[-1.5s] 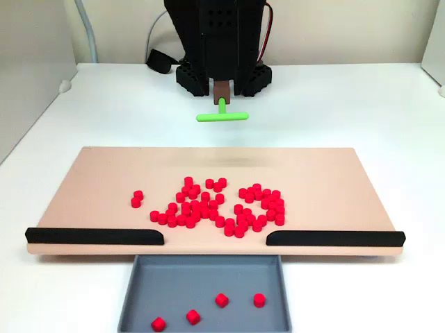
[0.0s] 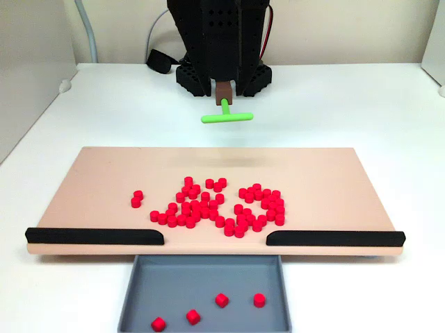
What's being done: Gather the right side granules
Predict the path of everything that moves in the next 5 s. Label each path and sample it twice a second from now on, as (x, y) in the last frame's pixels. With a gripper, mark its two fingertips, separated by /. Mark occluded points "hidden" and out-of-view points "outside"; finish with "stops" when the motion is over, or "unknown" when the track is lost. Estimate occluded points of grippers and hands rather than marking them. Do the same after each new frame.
green T-shaped sweeper with brown handle: (225, 105) (225, 105) (225, 106) (222, 106) (213, 107) (175, 105) (147, 116) (119, 128) (97, 148) (96, 169) (100, 179)
gripper: (214, 92)/(224, 92) (214, 92)/(225, 92) (214, 93)/(224, 93) (210, 93)/(220, 93) (199, 94)/(208, 93) (157, 93)/(166, 92) (123, 99)/(131, 96) (87, 119)/(94, 115) (64, 146)/(72, 141) (63, 172)/(71, 167) (71, 183)/(79, 177)

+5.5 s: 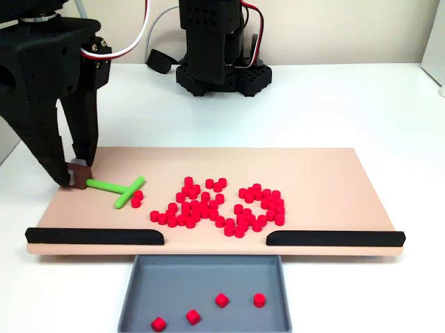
green T-shaped sweeper with brown handle: (102, 184) (117, 188) (134, 192) (141, 192) (136, 190) (132, 189) (155, 164) (186, 134) (217, 103) (221, 97) (219, 96)
small red cylindrical granule: (138, 195) (152, 198) (172, 201) (180, 202) (183, 202) (186, 202) stops
small red cylindrical granule: (136, 203) (148, 205) (168, 207) (177, 207) (180, 207) stops
gripper: (70, 186)/(77, 180) (84, 191)/(90, 185) (103, 195)/(109, 189) (110, 195)/(116, 189) (117, 195)/(123, 190) (105, 193)/(111, 187) (96, 163)/(103, 158) (146, 112)/(155, 109) (203, 85)/(214, 85) (212, 84)/(223, 85) (212, 84)/(222, 85)

